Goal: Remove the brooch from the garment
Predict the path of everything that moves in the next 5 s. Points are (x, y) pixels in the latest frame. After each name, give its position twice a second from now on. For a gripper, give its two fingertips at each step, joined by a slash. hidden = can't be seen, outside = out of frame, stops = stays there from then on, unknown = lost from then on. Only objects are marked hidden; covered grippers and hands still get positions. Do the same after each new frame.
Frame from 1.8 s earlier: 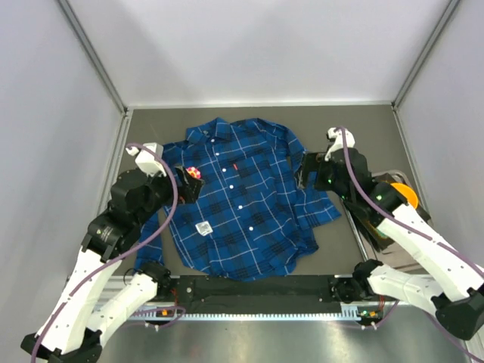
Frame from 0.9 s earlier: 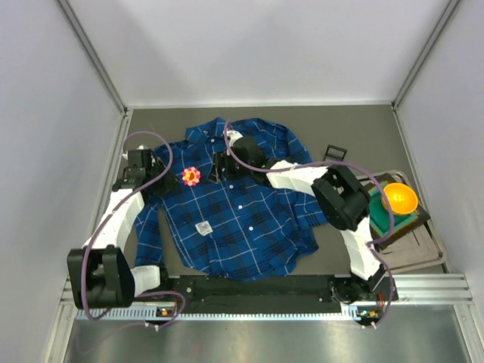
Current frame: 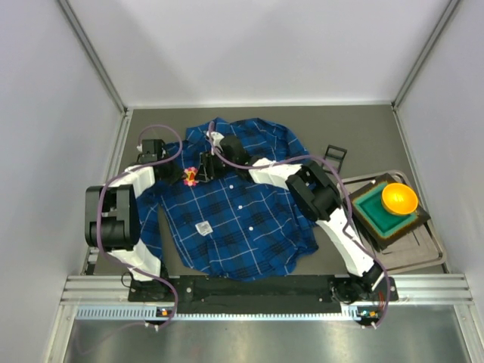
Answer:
pink and yellow flower brooch: (191, 176) (188, 176) (187, 176) (186, 176) (186, 175) (186, 173) (187, 168) stops
left gripper: (178, 183)/(184, 175) (180, 180)/(185, 172) (179, 184)/(186, 174) (178, 188)/(187, 174) (181, 187)/(188, 172) (183, 184)/(188, 171) (181, 177)/(185, 168) stops
right gripper: (197, 180)/(201, 158) (191, 178)/(199, 156) (188, 178)/(200, 156) (188, 179)/(200, 156) (188, 180)/(200, 157) (191, 180)/(201, 157) (195, 170)/(206, 147) (193, 162)/(204, 137) (197, 167)/(205, 144) (200, 173)/(202, 152) (198, 177)/(196, 158)

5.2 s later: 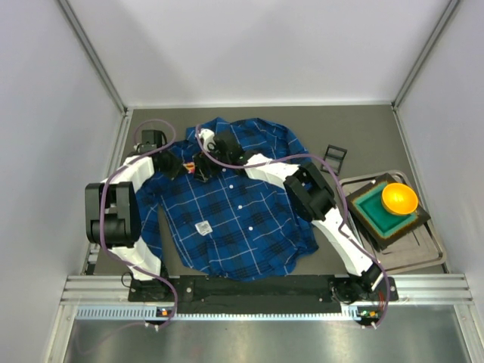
left gripper: (181, 173)/(186, 166) (181, 172)/(185, 164) (181, 171)/(185, 163) (179, 171)/(184, 164) (179, 175)/(186, 166) (188, 175)/(196, 168) (201, 175)/(210, 173) (200, 175)/(209, 173) (200, 172)/(209, 169) (194, 172)/(205, 168) (182, 172)/(193, 168)
right gripper: (197, 178)/(194, 160) (192, 174)/(193, 157) (189, 169)/(191, 153) (193, 163)/(198, 146) (200, 157)/(208, 136) (207, 158)/(216, 136) (226, 153)/(235, 131) (225, 155)/(232, 133) (220, 157)/(227, 134) (214, 157)/(224, 134) (206, 157)/(219, 133)

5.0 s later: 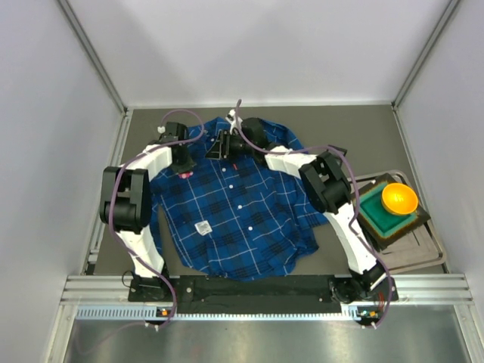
left gripper: (181, 172)/(193, 168) (192, 170)/(202, 164) (199, 168)/(210, 164) (209, 173)/(218, 171) (209, 172)/(218, 170) (202, 172)/(211, 170) (193, 172)/(202, 171) (185, 172)/(194, 172) stops
right gripper: (206, 157)/(219, 133) (206, 159)/(219, 135) (218, 157)/(229, 135) (241, 155)/(248, 134) (237, 156)/(243, 134) (226, 157)/(236, 136) (215, 159)/(227, 138) (203, 160)/(219, 141) (197, 160)/(212, 141) (196, 162)/(208, 143) (195, 163)/(205, 144)

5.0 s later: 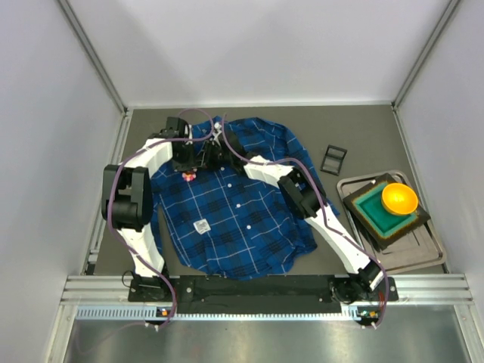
pink and yellow flower brooch: (189, 175) (188, 175) hidden hidden hidden (185, 169) (186, 165) stops
left gripper: (184, 172)/(192, 171) (191, 175)/(206, 174) (190, 179)/(203, 180) (187, 174)/(199, 174) (183, 171)/(193, 169) (180, 172)/(190, 169) (180, 172)/(187, 166) stops

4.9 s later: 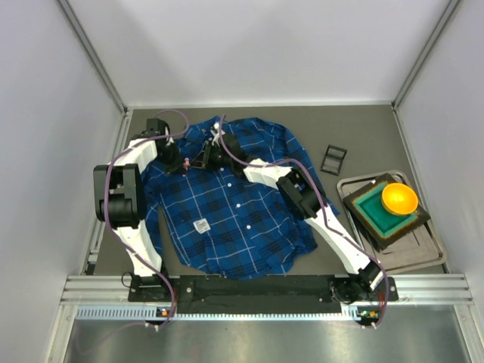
left gripper: (180, 172)/(185, 165) (180, 173)/(186, 166) (180, 174)/(186, 166) (184, 172)/(193, 168) (185, 169)/(196, 167) (185, 169)/(196, 168) (182, 168)/(190, 167) stops
right gripper: (191, 165)/(206, 144) (192, 164)/(206, 141) (192, 165)/(207, 140) (202, 160)/(216, 136) (206, 158)/(219, 136) (205, 165)/(218, 144) (199, 166)/(212, 143) (197, 165)/(210, 142) (194, 168)/(206, 146) stops

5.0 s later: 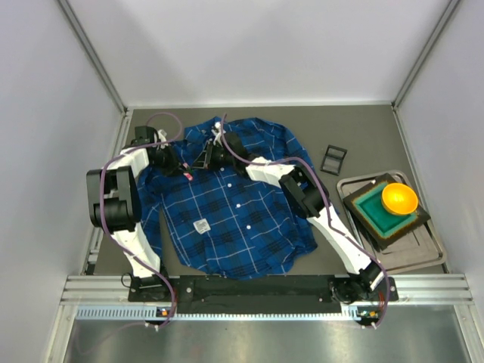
left gripper: (181, 172)/(187, 166) (182, 172)/(187, 166) (184, 174)/(188, 168) (183, 177)/(189, 170) (177, 183)/(187, 171) (172, 190)/(185, 172) (172, 187)/(183, 172) (172, 183)/(181, 172) (172, 180)/(179, 172) (173, 180)/(181, 173) (180, 180)/(187, 173)
right gripper: (192, 167)/(206, 144) (191, 168)/(205, 145) (191, 168)/(202, 145) (189, 168)/(198, 145) (188, 169)/(197, 146) (187, 170)/(196, 147) (187, 171)/(196, 148) (186, 171)/(197, 148) (186, 172)/(197, 148) (193, 171)/(206, 147) (192, 173)/(204, 149)

